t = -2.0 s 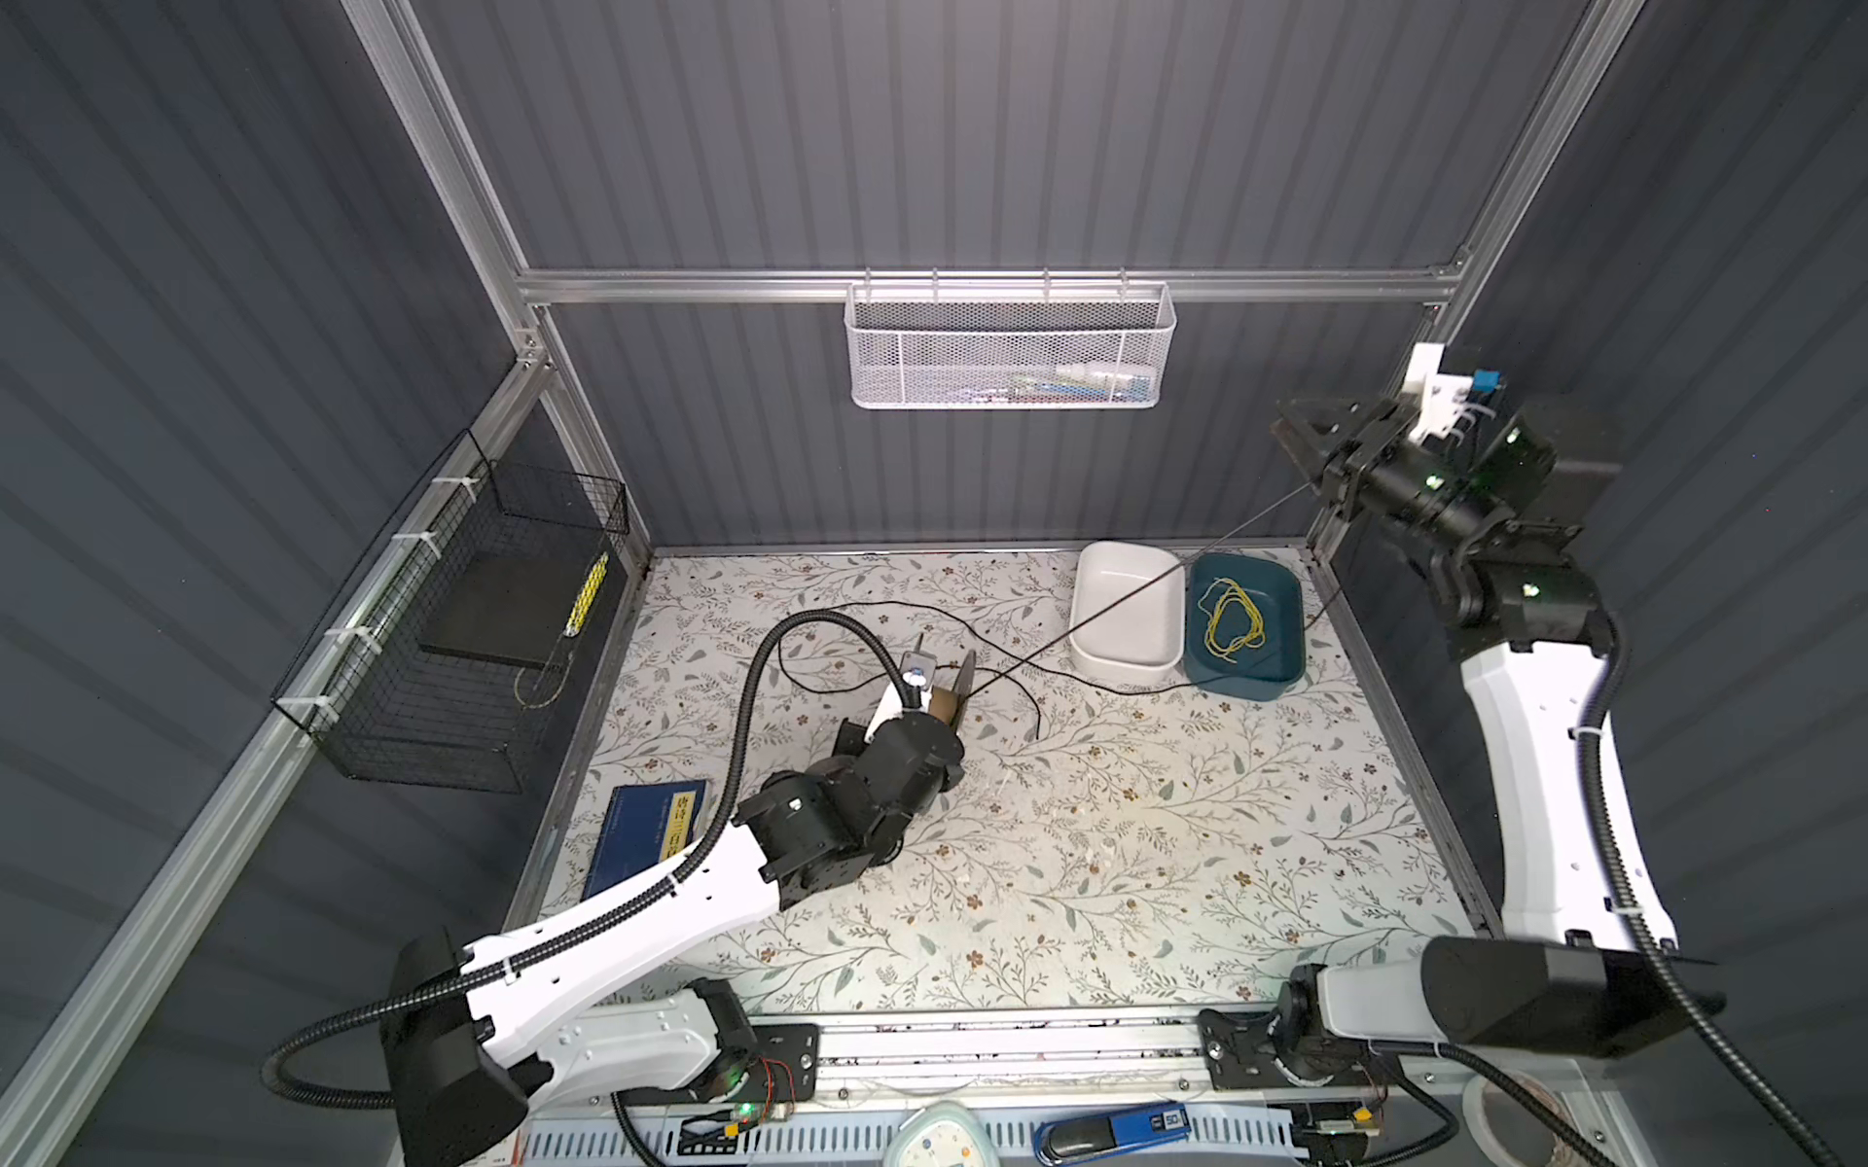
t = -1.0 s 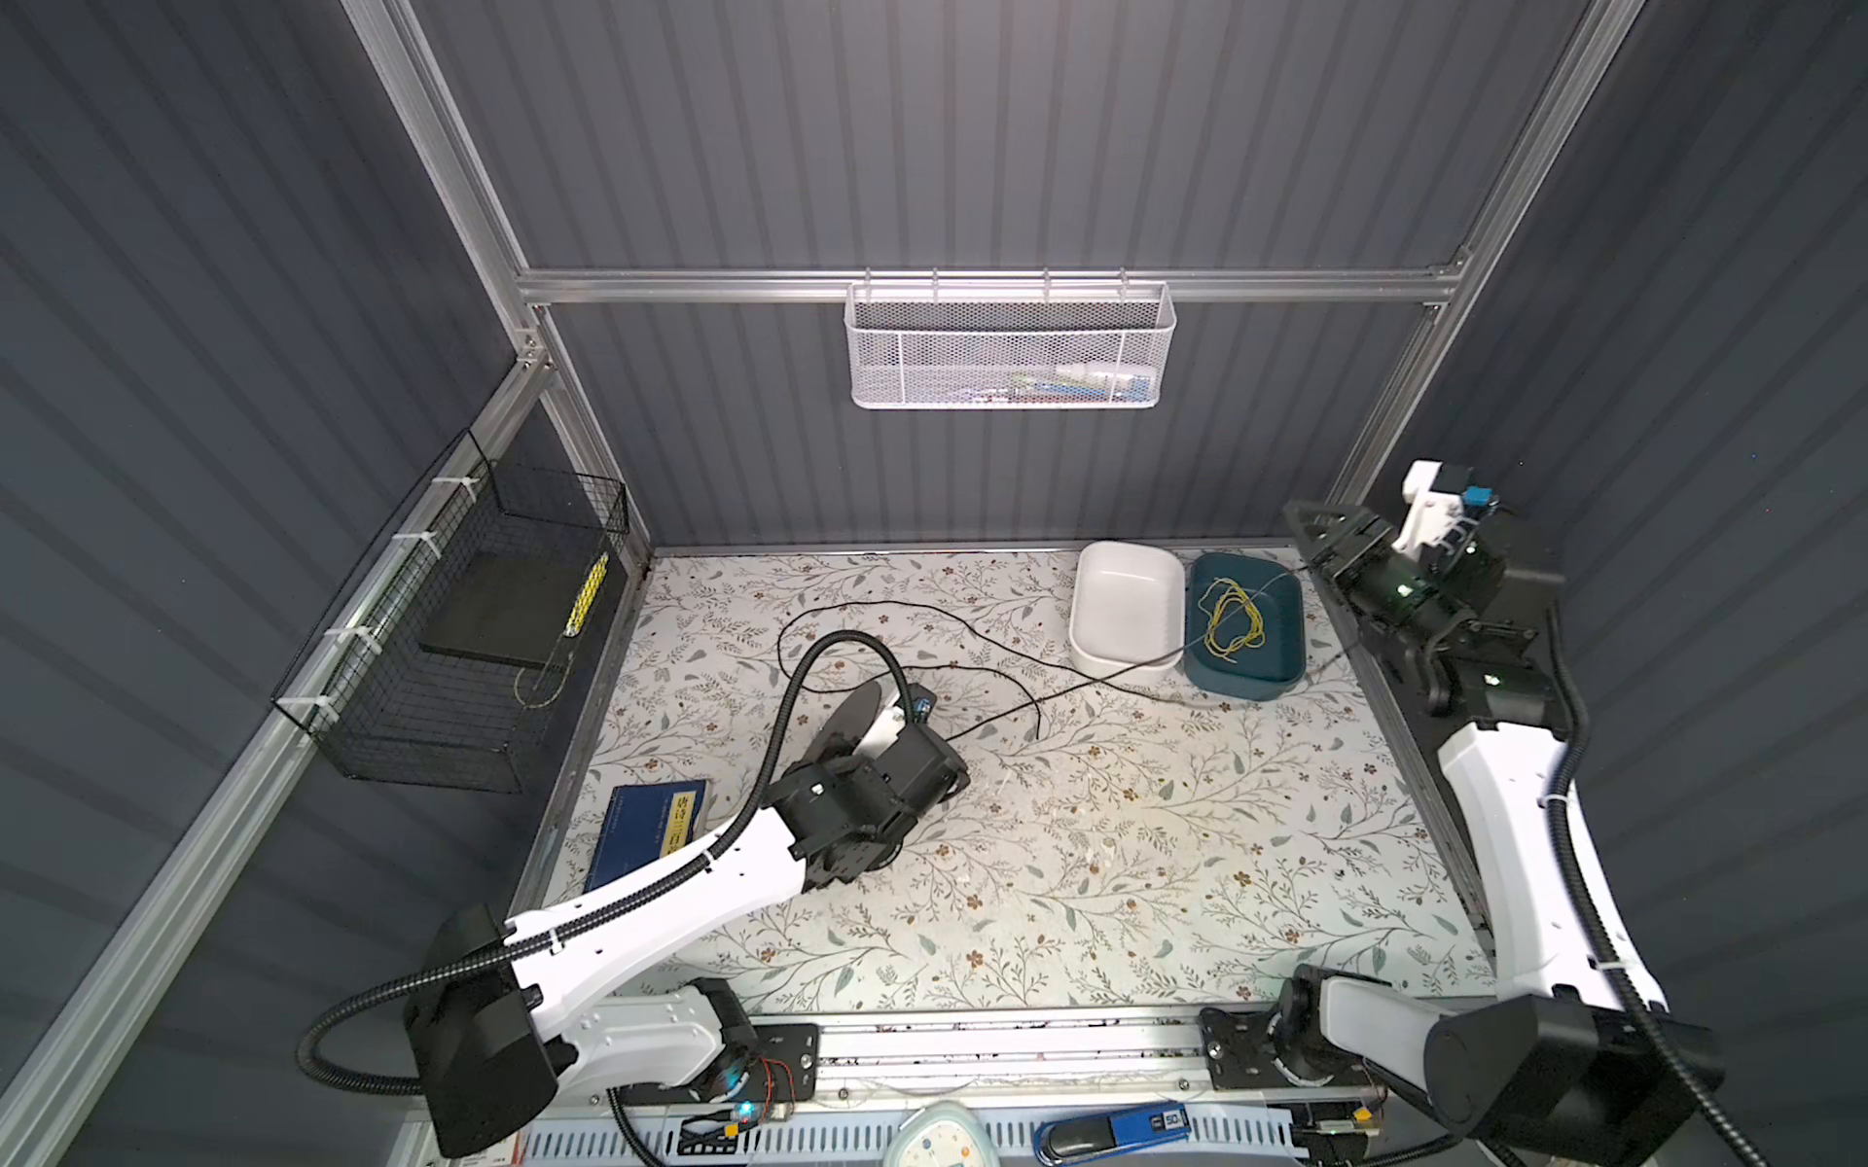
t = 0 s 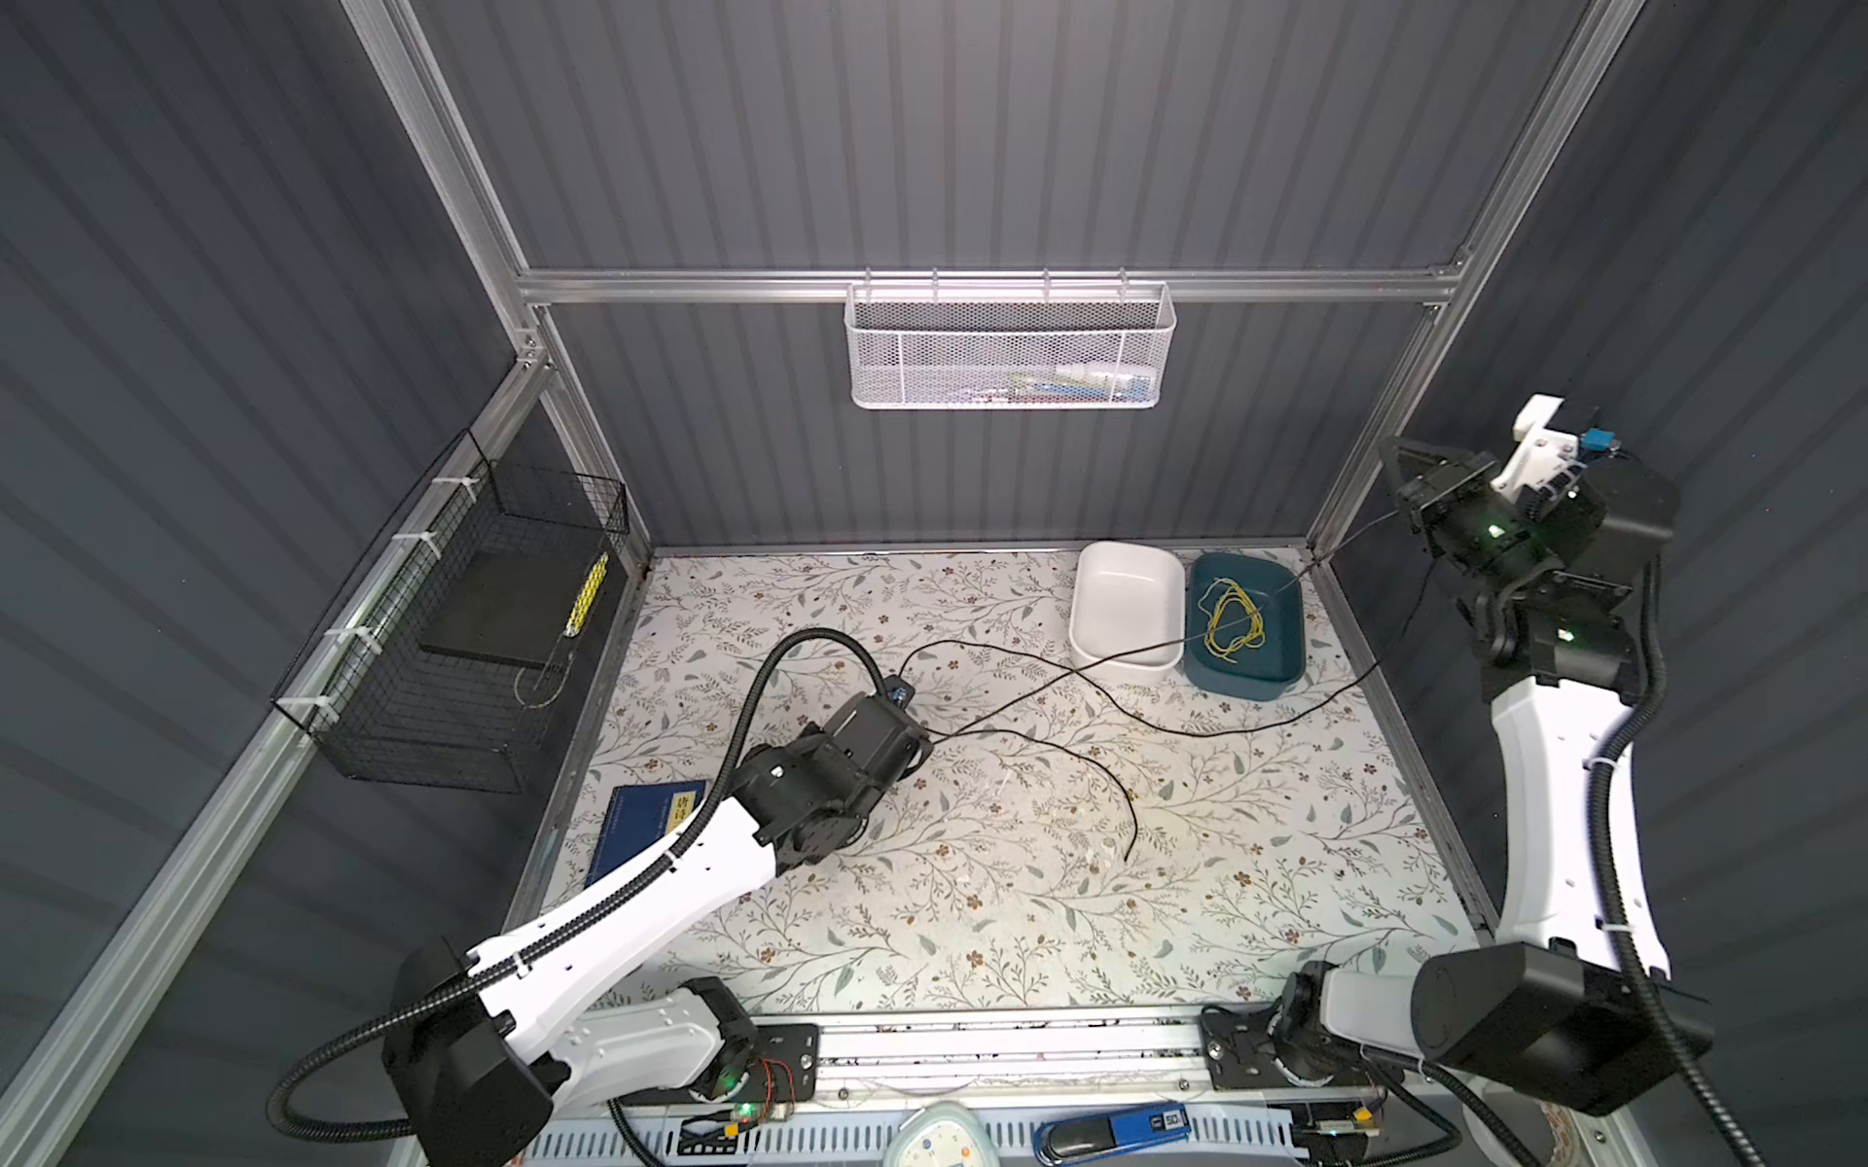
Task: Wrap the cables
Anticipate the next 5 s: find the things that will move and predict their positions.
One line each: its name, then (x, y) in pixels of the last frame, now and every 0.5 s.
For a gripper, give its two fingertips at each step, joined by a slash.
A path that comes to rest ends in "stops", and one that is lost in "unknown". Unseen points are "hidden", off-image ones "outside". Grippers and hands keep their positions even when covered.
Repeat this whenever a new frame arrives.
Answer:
grey spool with brown core: (864, 770) (893, 744) (945, 581) (917, 513) (907, 625) (879, 658) (875, 676) (891, 687) (863, 691) (841, 713) (826, 759)
thin black cable: (1132, 683) (1116, 693) (1086, 710) (1044, 714) (1069, 712) (1073, 694) (1070, 680) (1076, 673) (1071, 681) (1059, 696) (1036, 721)
left gripper: (858, 756)/(882, 779) (879, 731)/(898, 756) (919, 579)/(940, 603) (895, 523)/(930, 526) (891, 627)/(924, 632) (867, 661)/(899, 661) (859, 678)/(891, 679) (868, 684)/(900, 689) (843, 689)/(876, 694) (826, 706)/(857, 716) (817, 744)/(846, 761)
right gripper: (1383, 443)/(1381, 455) (1308, 504)/(1306, 515) (1153, 632)/(1153, 641) (1045, 678)/(1045, 689) (1091, 582)/(1091, 591) (1130, 512)/(1127, 520) (1142, 452)/(1139, 461) (1178, 438)/(1176, 447) (1173, 481)/(1172, 492) (1145, 538)/(1145, 548) (1080, 613)/(1080, 621)

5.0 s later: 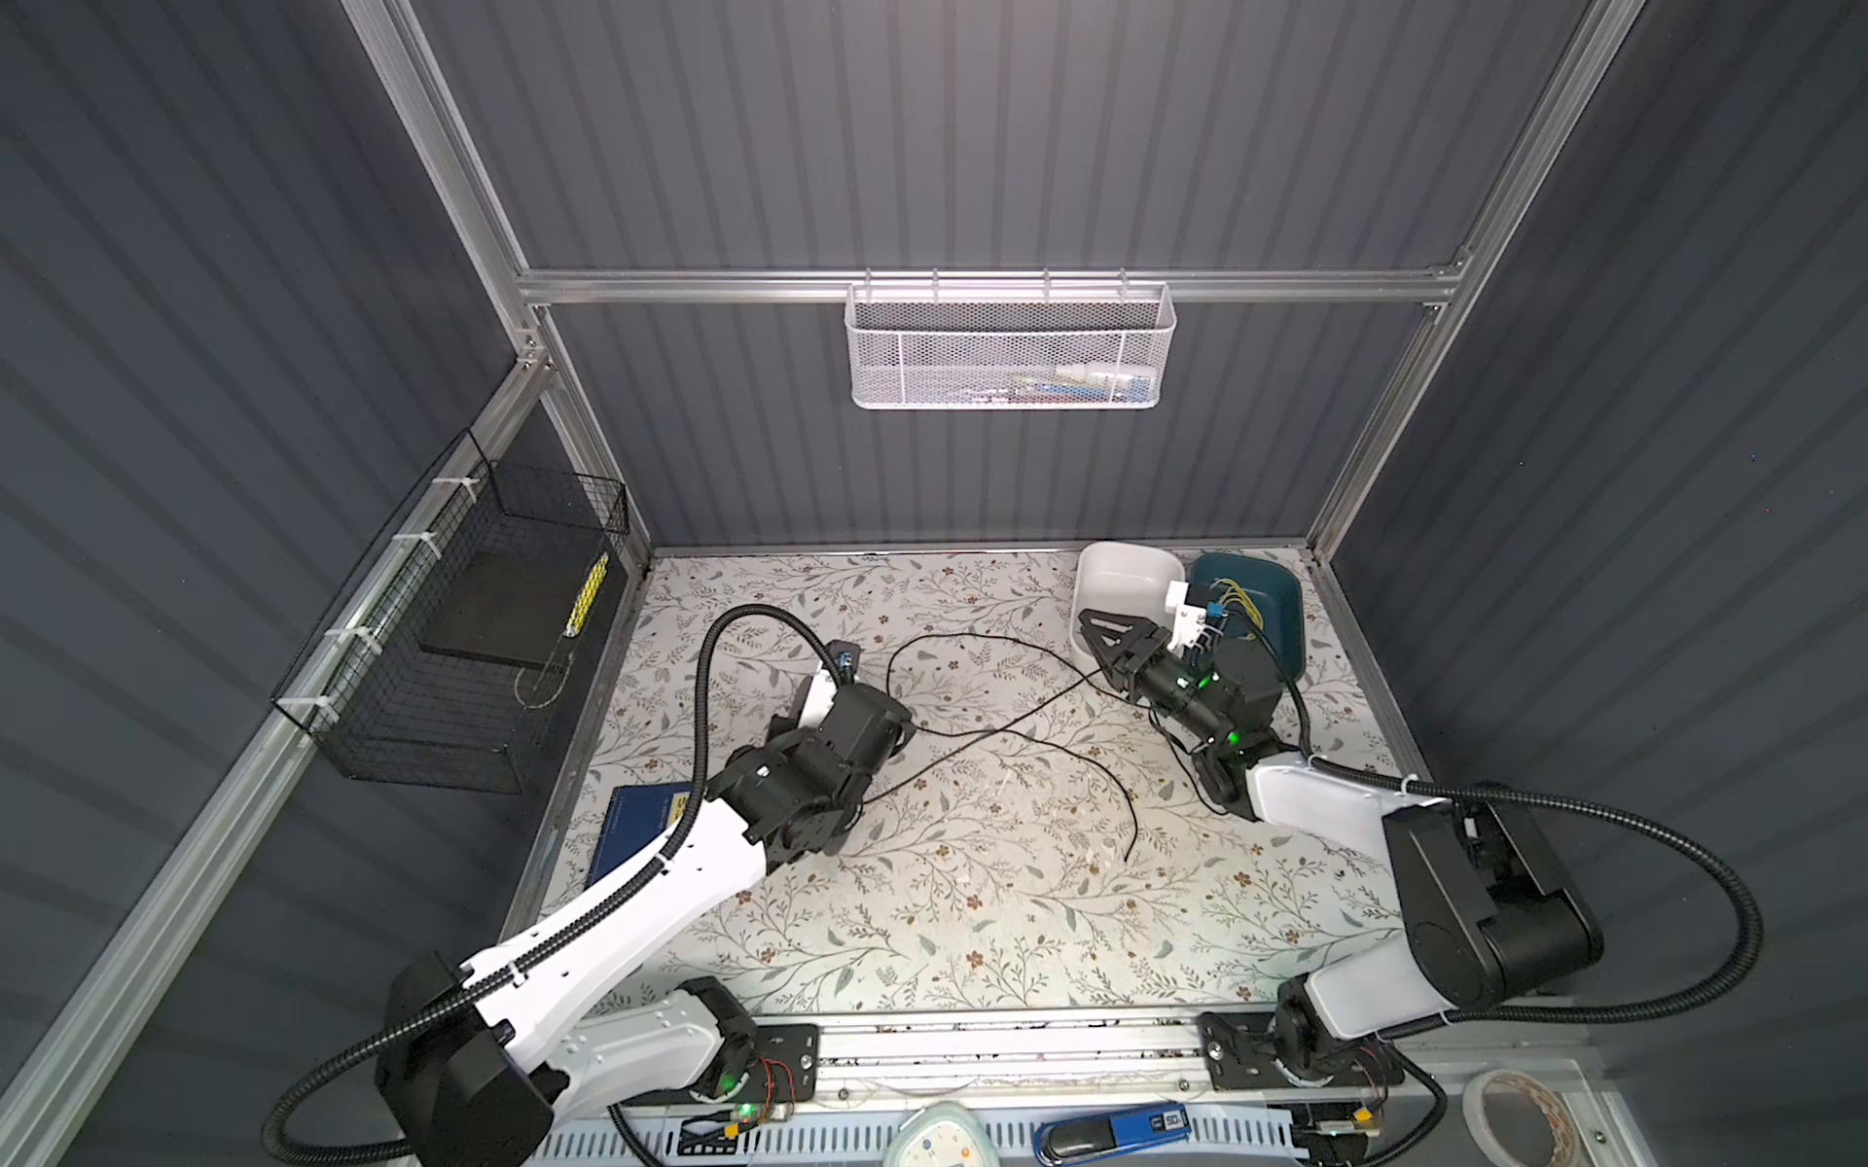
grey spool with brown core: (826, 759) (861, 743) (898, 729) (921, 729) (937, 648) (938, 624) (941, 641) (920, 660) (870, 691) (858, 706) (852, 721)
thin black cable: (1036, 721) (1064, 708) (1083, 700) (1093, 690) (1069, 712) (1035, 722) (1046, 722) (1055, 724) (1065, 724) (1115, 715) (1191, 689)
left gripper: (817, 744)/(846, 761) (847, 732)/(876, 746) (879, 719)/(905, 736) (898, 715)/(919, 743) (911, 633)/(934, 655) (914, 619)/(945, 625) (918, 641)/(950, 639) (905, 658)/(932, 662) (876, 677)/(890, 706) (861, 691)/(879, 721) (849, 706)/(873, 732)
right gripper: (1080, 613)/(1080, 621) (1169, 568)/(1166, 576) (1185, 551)/(1183, 560) (1156, 542)/(1155, 550) (1073, 656)/(1073, 665) (1007, 684)/(1007, 693) (1002, 652)/(1002, 661) (1026, 627)/(1025, 636) (1094, 604)/(1092, 613) (1235, 484)/(1232, 493) (1252, 435)/(1249, 443)

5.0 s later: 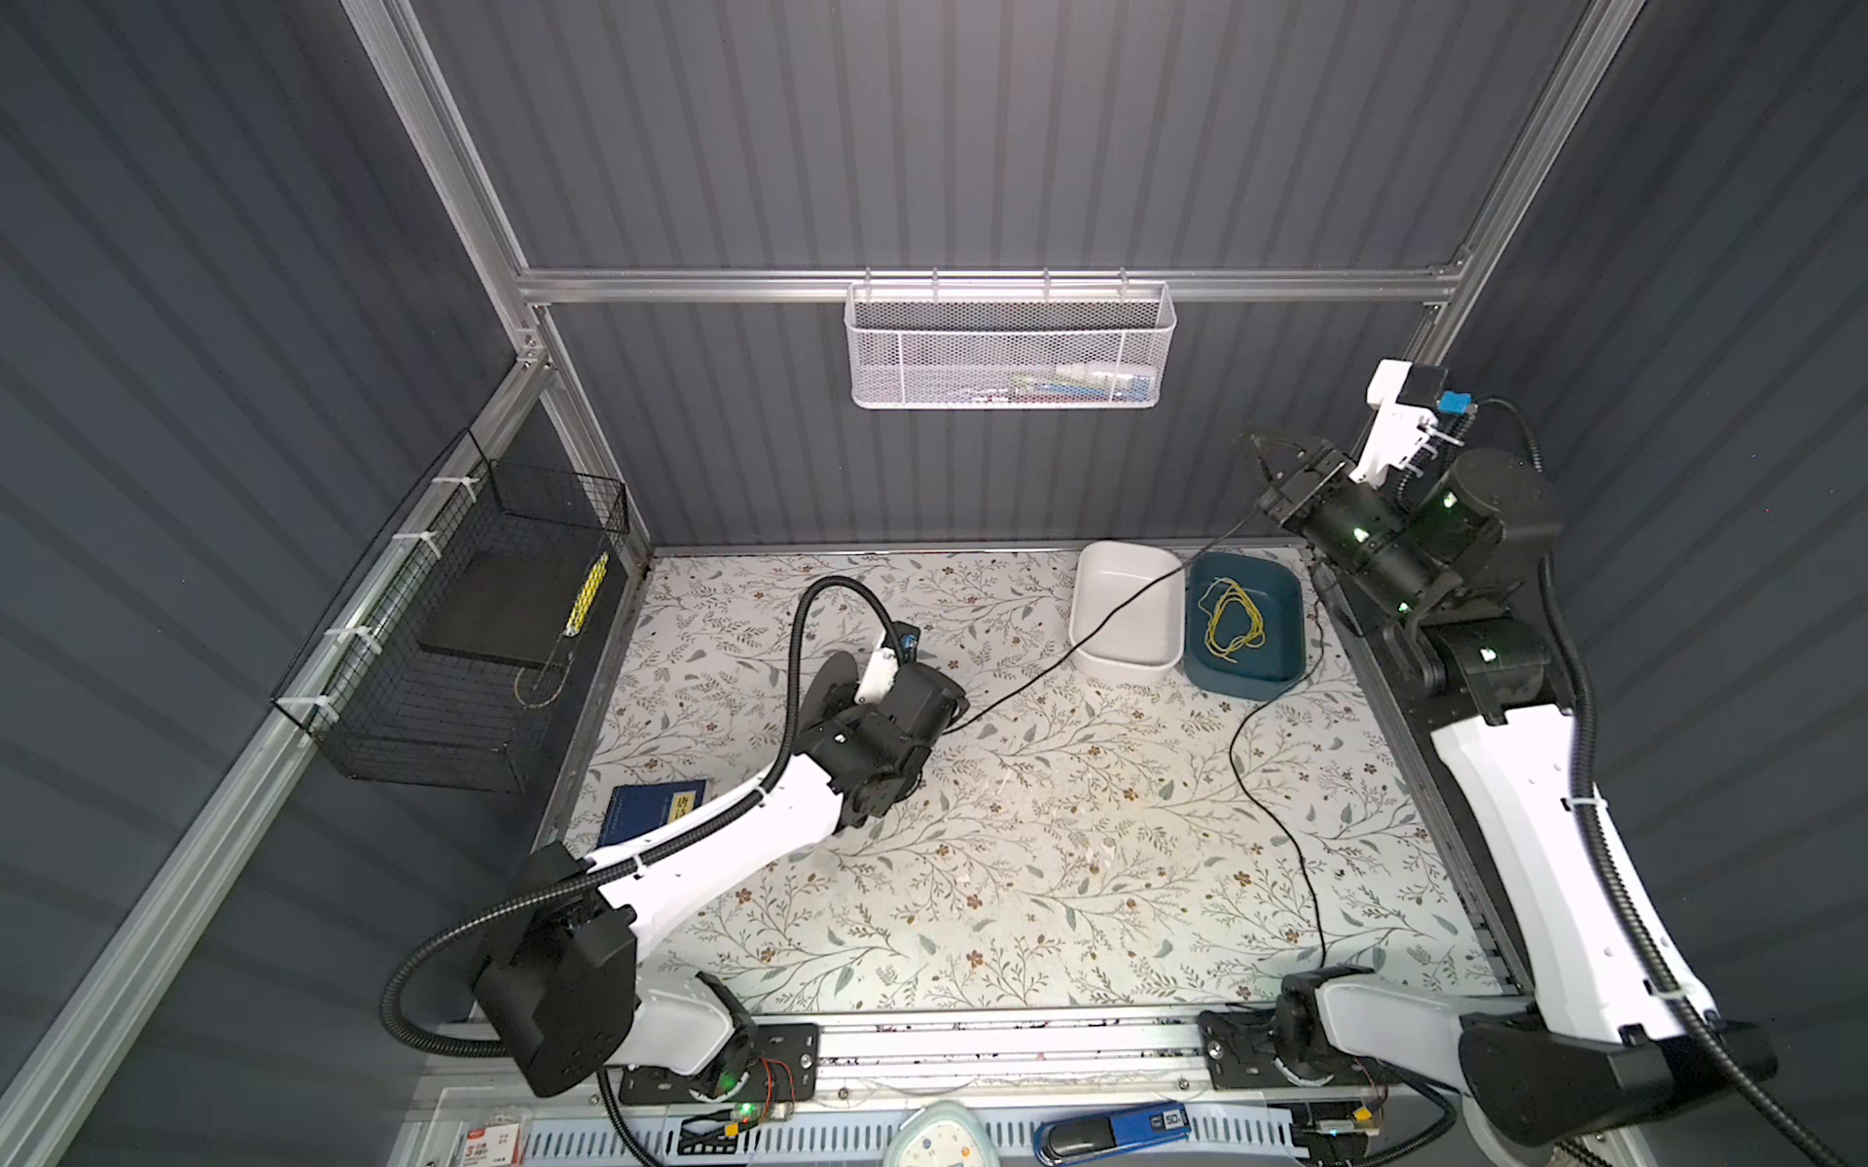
grey spool with brown core: (852, 721) (876, 782) (878, 714) (883, 647) (909, 544) (917, 603) (928, 689) (886, 718) (846, 745) (827, 757) (839, 763)
thin black cable: (1191, 689) (1173, 633) (1164, 670) (1148, 691) (1124, 730) (1150, 759) (1173, 711) (1173, 702) (1173, 699) (1190, 696) (1203, 660)
left gripper: (849, 706)/(873, 732) (870, 761)/(893, 788) (858, 698)/(879, 727) (855, 634)/(878, 659) (886, 535)/(914, 549) (903, 593)/(935, 606) (915, 678)/(946, 696) (880, 705)/(905, 729) (849, 730)/(868, 760) (838, 742)/(853, 774) (842, 747)/(862, 778)
right gripper: (1252, 435)/(1249, 443) (1194, 327)/(1194, 338) (1143, 521)/(1143, 530) (1114, 623)/(1114, 632) (1076, 703)/(1079, 712) (1065, 643)/(1065, 654) (1043, 546)/(1042, 555) (1091, 530)/(1089, 538) (1130, 521)/(1127, 530) (1188, 495)/(1185, 504) (1275, 439)/(1273, 447)

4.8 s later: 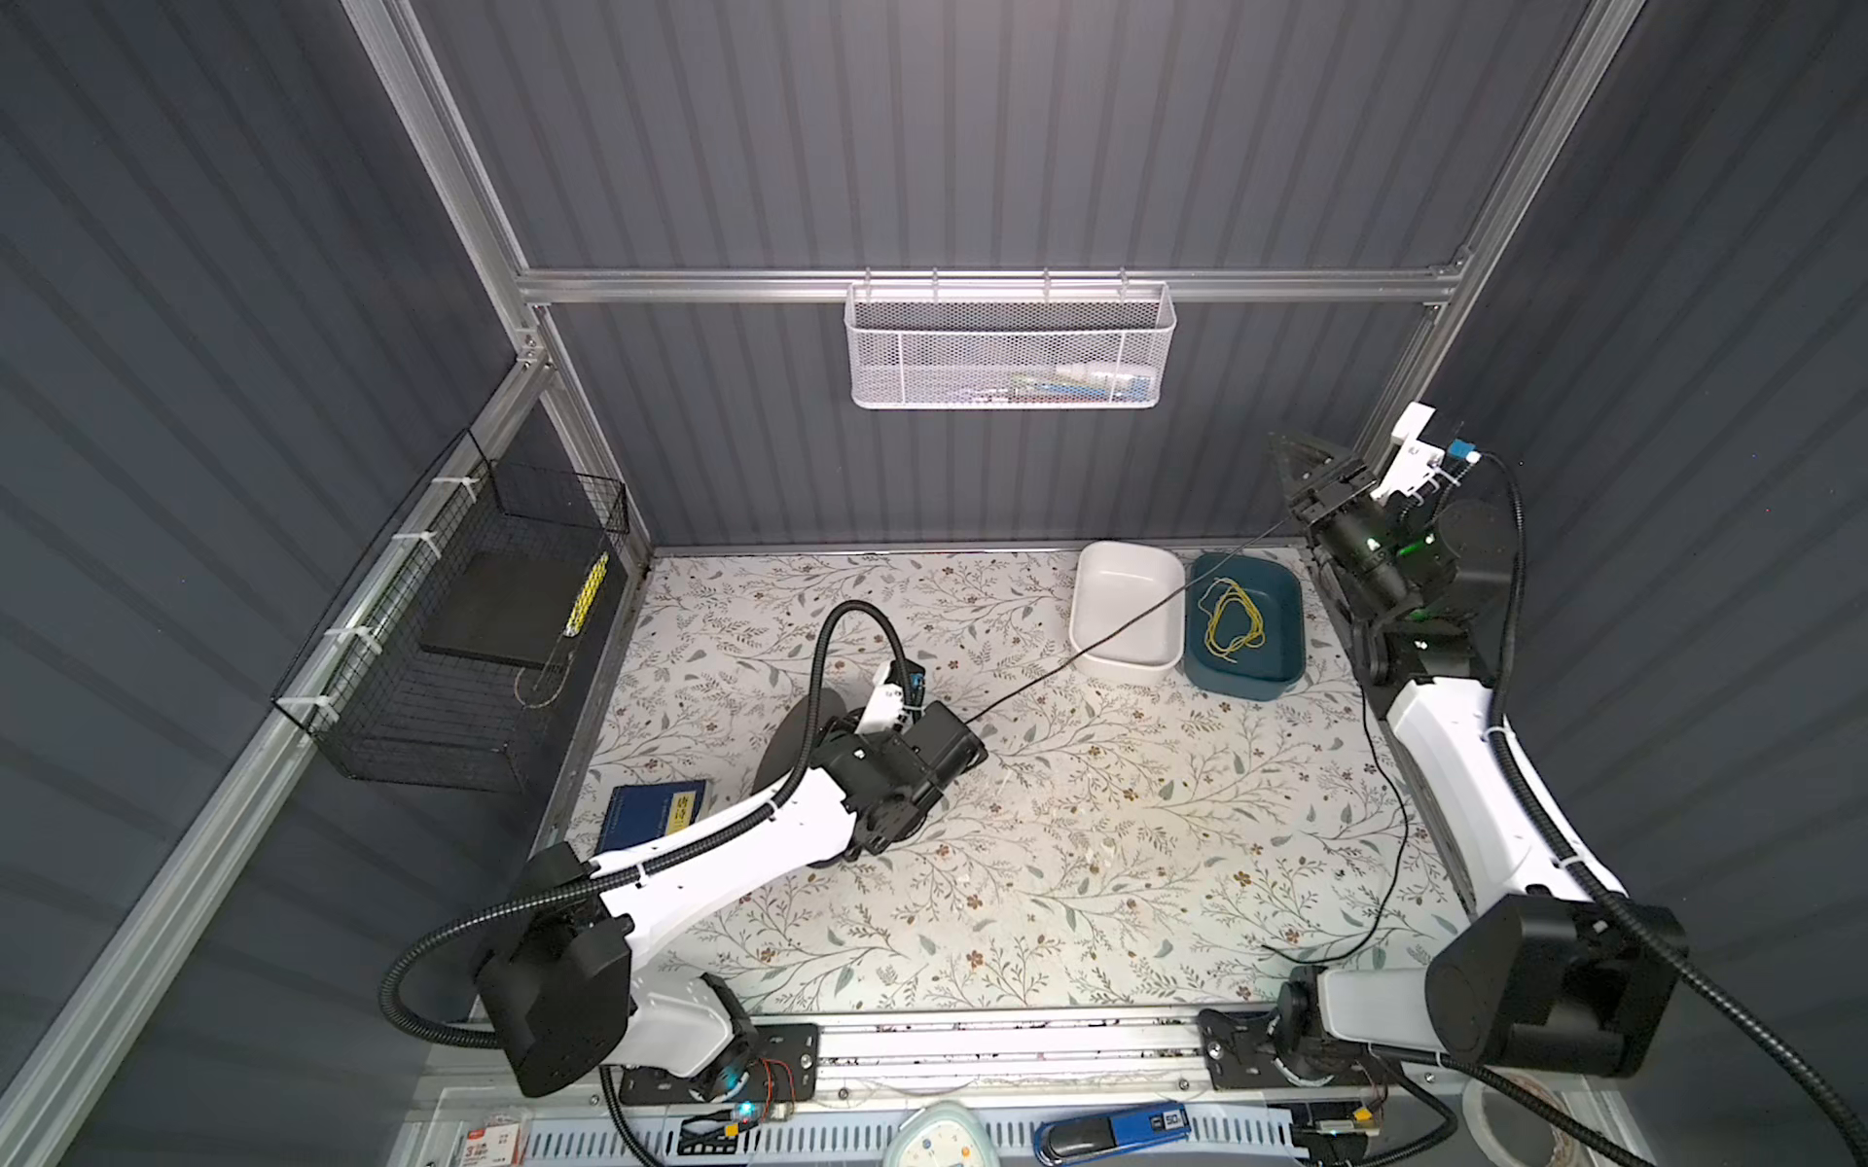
grey spool with brown core: (829, 759) (854, 769) (866, 773) (943, 621) (963, 627) (949, 526) (910, 525) (899, 611) (887, 656) (840, 725) (835, 732)
thin black cable: (1214, 671) (1187, 644) (1152, 647) (1156, 653) (1167, 642) (1140, 656) (1098, 663) (1089, 669) (1096, 652) (1072, 621) (1093, 607)
left gripper: (838, 744)/(855, 776) (849, 752)/(872, 782) (858, 755)/(878, 782) (915, 611)/(936, 640) (928, 613)/(946, 642) (917, 520)/(941, 540) (889, 526)/(919, 532) (884, 606)/(916, 613) (874, 650)/(905, 656) (834, 707)/(860, 728) (830, 713)/(856, 735)
right gripper: (1275, 438)/(1273, 446) (1275, 440)/(1273, 449) (1235, 449)/(1234, 457) (1150, 577)/(1150, 586) (1214, 543)/(1214, 551) (1129, 612)/(1131, 621) (1070, 592)/(1071, 601) (1051, 556)/(1051, 565) (1075, 519)/(1075, 527) (1143, 474)/(1140, 483) (1226, 438)/(1224, 446)

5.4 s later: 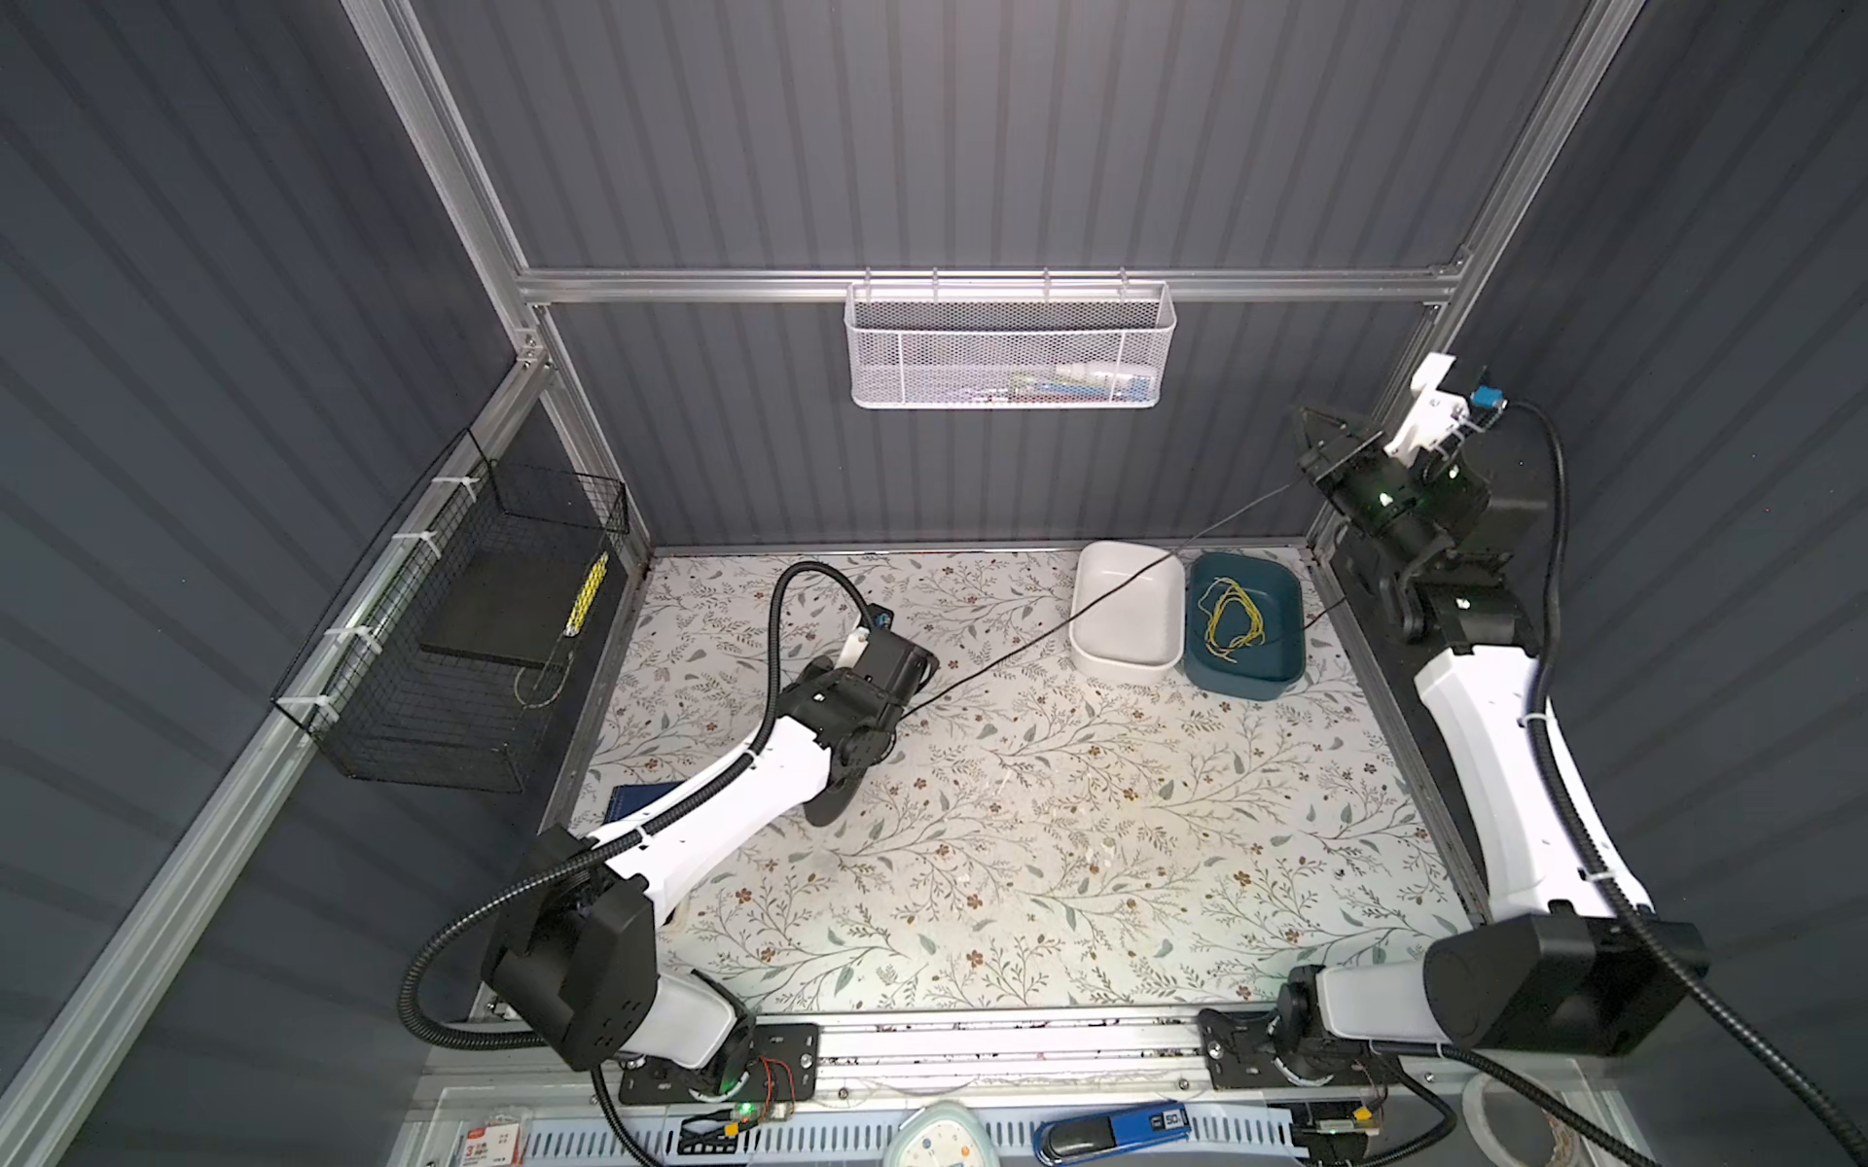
grey spool with brown core: (832, 738) (862, 751) (913, 704) (922, 545) (895, 616) (890, 701) (914, 747) (934, 721) (901, 781) (896, 777) (939, 678)
thin black cable: (1109, 595) (1109, 614) (1091, 652) (1040, 675) (1037, 709) (1037, 704) (1036, 651) (1027, 613) (1032, 650) (1037, 662) (1020, 670)
left gripper: (826, 718)/(852, 741) (847, 735)/(869, 760) (883, 690)/(903, 718) (893, 538)/(921, 554) (877, 608)/(908, 621) (877, 692)/(909, 703) (896, 738)/(928, 747) (911, 709)/(937, 726) (884, 763)/(906, 787) (876, 760)/(897, 787) (910, 662)/(931, 686)
right gripper: (1293, 408)/(1290, 417) (1245, 445)/(1244, 453) (1175, 534)/(1175, 543) (1103, 668)/(1106, 677) (1040, 639)/(1042, 647) (1010, 574)/(1010, 583) (1022, 505)/(1022, 513) (1033, 470)/(1033, 478) (1081, 451)/(1081, 460) (1114, 477)/(1114, 485) (1071, 625)/(1073, 634)

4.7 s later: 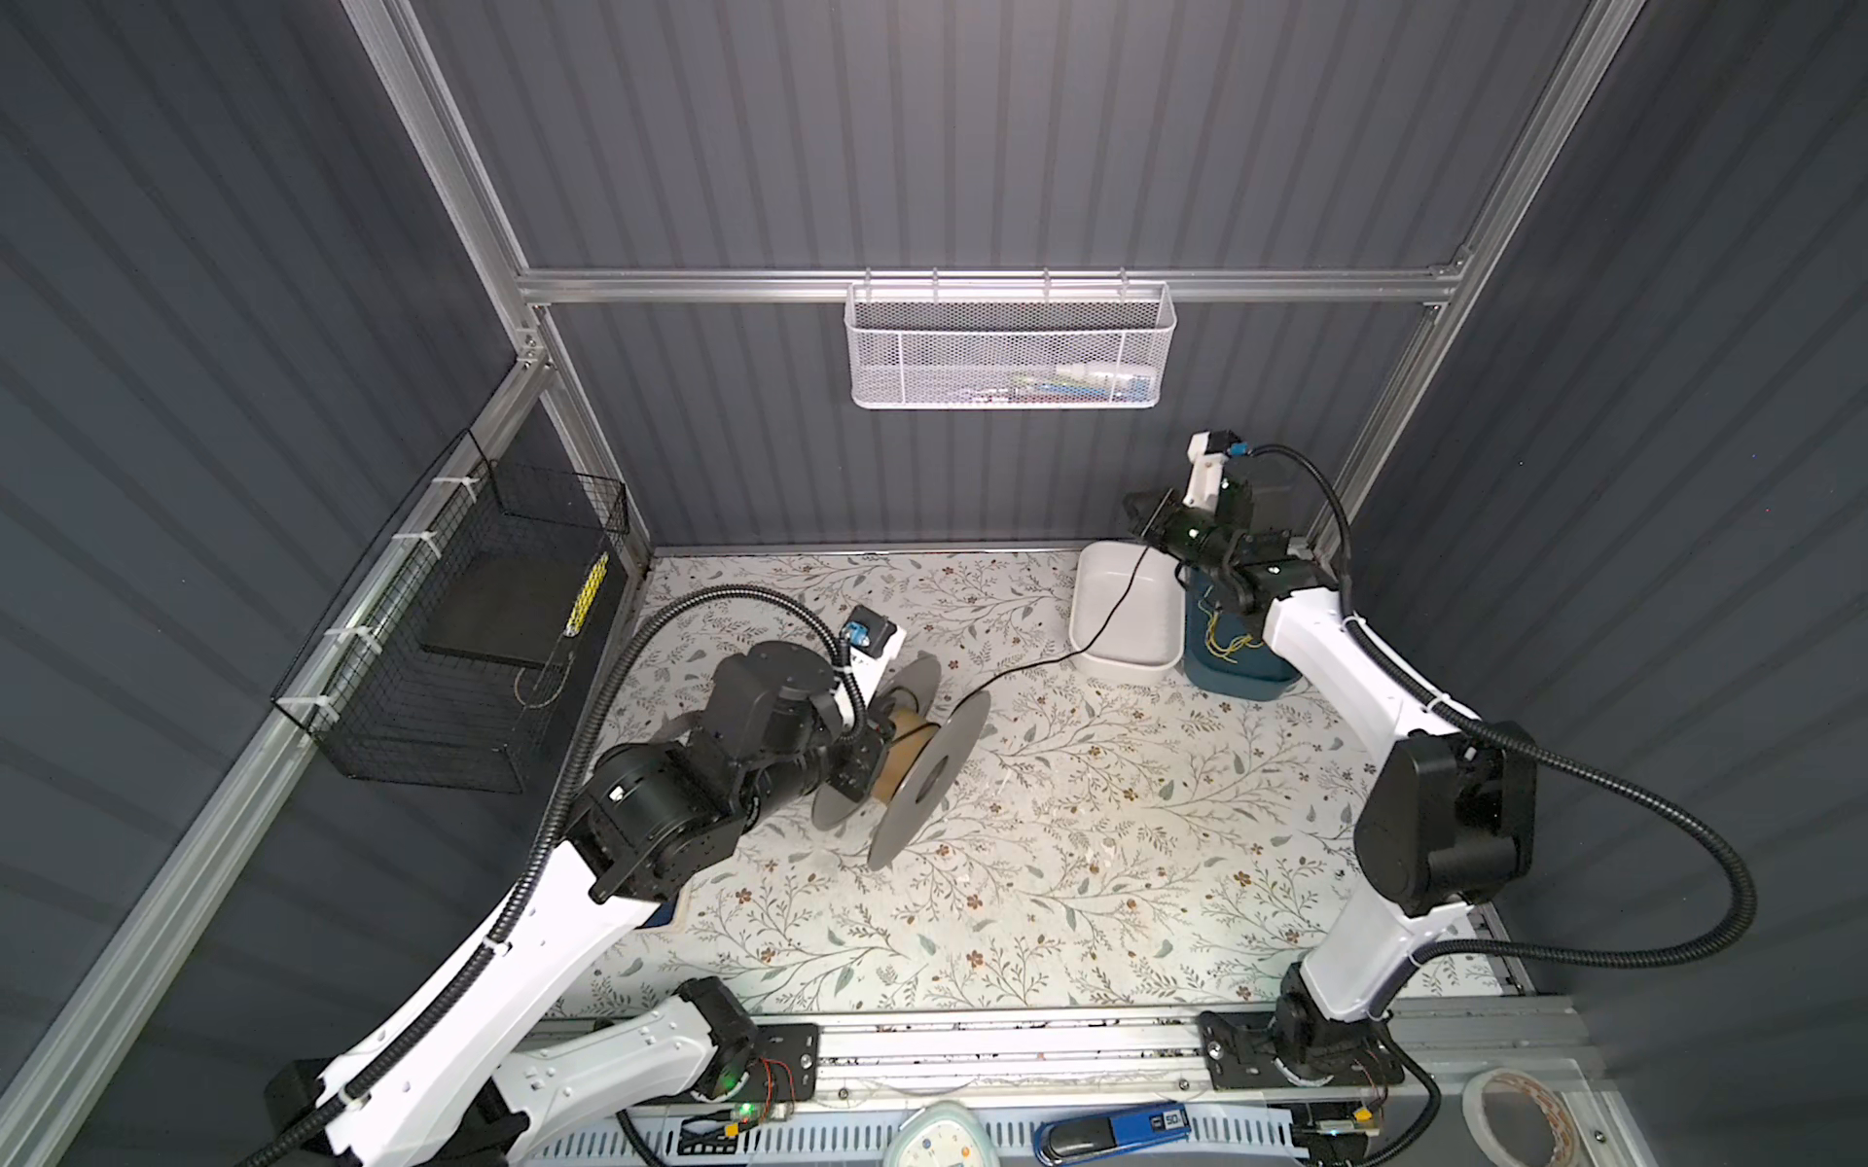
grey spool with brown core: (902, 759) (963, 624) (905, 597) (901, 644) (934, 717) (939, 748) (928, 764) (901, 732) (875, 678) (896, 644) (907, 614)
thin black cable: (1039, 659) (1007, 677) (972, 702) (973, 710) (989, 674) (980, 676) (969, 703) (936, 706) (924, 698) (944, 647) (957, 609)
left gripper: (879, 744)/(899, 770) (931, 607)/(952, 630) (883, 590)/(912, 601) (883, 640)/(915, 644) (917, 708)/(949, 714) (922, 733)/(951, 745) (911, 744)/(937, 761) (881, 711)/(907, 731) (854, 660)/(881, 678) (874, 626)/(900, 644) (884, 597)/(910, 614)
right gripper: (1124, 499)/(1124, 508) (1036, 709)/(1039, 718) (1019, 751)/(1020, 761) (1008, 692)/(1008, 702) (980, 577)/(980, 586) (972, 569)/(972, 578) (969, 578)/(972, 586) (994, 589)/(997, 603) (1019, 618)/(1022, 634) (989, 695)/(992, 711) (959, 695)/(962, 707)

